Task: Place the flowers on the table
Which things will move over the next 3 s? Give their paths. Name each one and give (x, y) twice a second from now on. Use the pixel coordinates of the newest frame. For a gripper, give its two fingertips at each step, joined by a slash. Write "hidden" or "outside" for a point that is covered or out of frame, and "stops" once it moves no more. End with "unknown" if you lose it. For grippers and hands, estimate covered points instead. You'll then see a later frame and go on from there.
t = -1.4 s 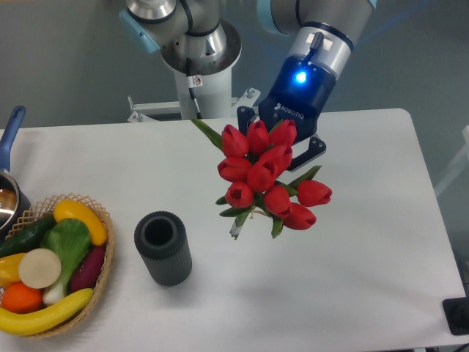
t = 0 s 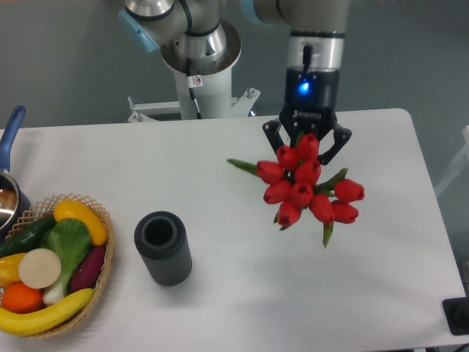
red tulip bouquet: (306, 187) (291, 208) (278, 227) (273, 238) stops
black two-finger gripper: (297, 183)/(314, 183) (288, 197)/(303, 201) (280, 211)/(294, 217) (277, 225)/(290, 232) (282, 191)/(306, 206) (286, 157)/(321, 181) (289, 139)/(330, 167)

